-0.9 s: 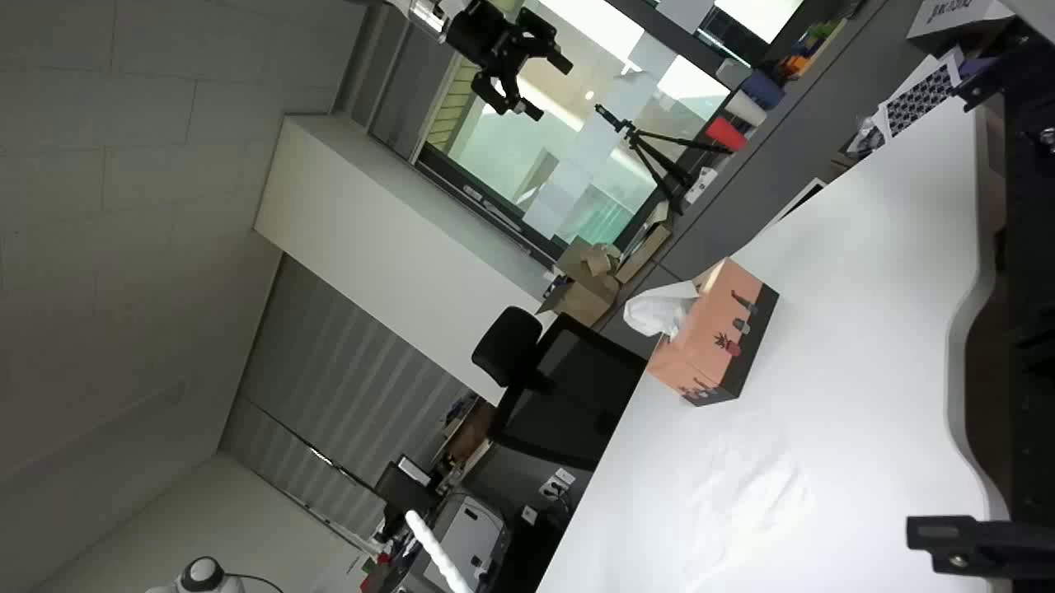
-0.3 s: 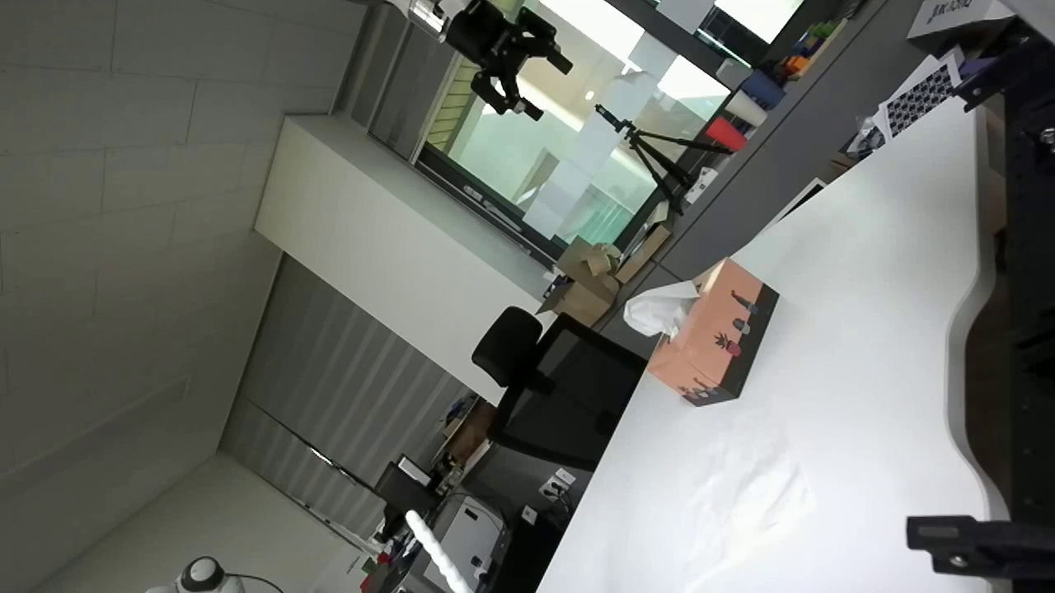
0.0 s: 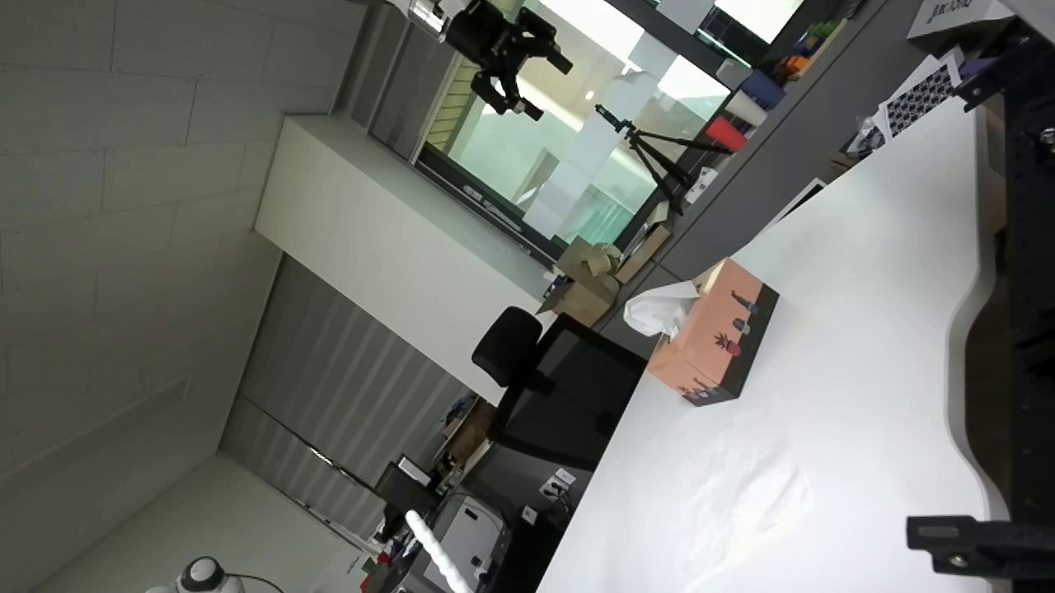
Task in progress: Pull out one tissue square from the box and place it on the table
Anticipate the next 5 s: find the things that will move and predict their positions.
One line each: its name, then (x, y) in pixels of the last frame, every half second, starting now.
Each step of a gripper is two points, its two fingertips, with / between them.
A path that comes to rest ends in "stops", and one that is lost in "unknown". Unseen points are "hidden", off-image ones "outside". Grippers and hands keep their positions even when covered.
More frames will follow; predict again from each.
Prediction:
black robot gripper: (539, 117)/(569, 69) (540, 119)/(569, 72) (554, 153)/(574, 119) (565, 175)/(580, 147) (575, 196)/(587, 175) (585, 217)/(593, 203) (588, 238)/(593, 228) (598, 260)/(599, 251) (621, 280)/(617, 265) (639, 293)/(630, 275) (650, 297)/(637, 285)

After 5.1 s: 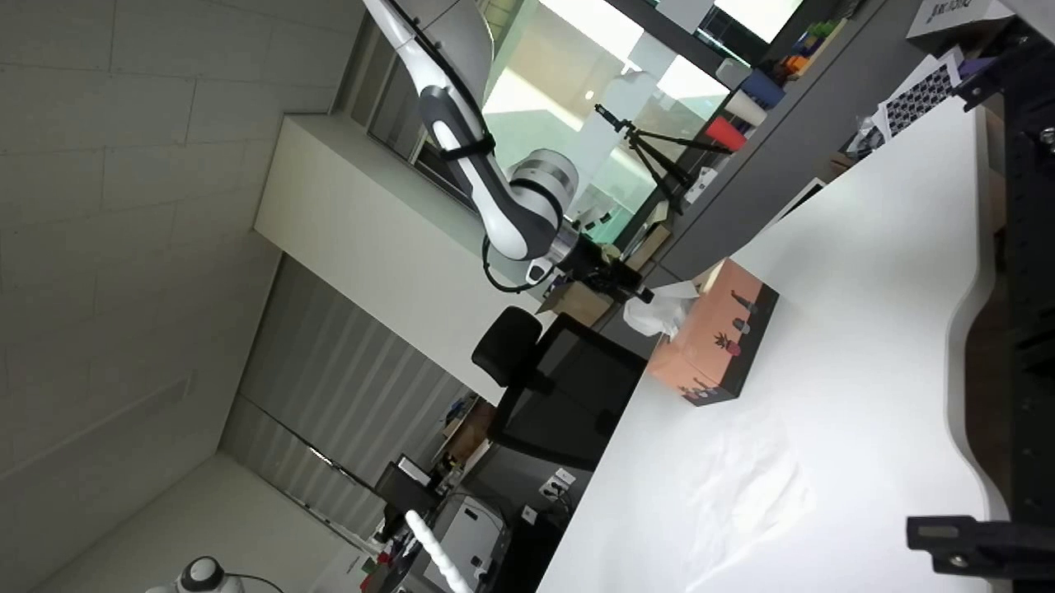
white tissue: (663, 310) (663, 310) (663, 310) (650, 307) (624, 308) (622, 342) (636, 399) (682, 451) (718, 457) (730, 453) (730, 451)
black robot gripper: (651, 298)/(638, 287) (648, 308)/(643, 302) (646, 306)/(643, 303) (620, 300)/(618, 297) (573, 301)/(572, 298) (565, 328)/(564, 324) (582, 372)/(583, 367) (626, 413)/(628, 408) (664, 417)/(667, 412) (657, 404)/(667, 391) (628, 390)/(646, 367)

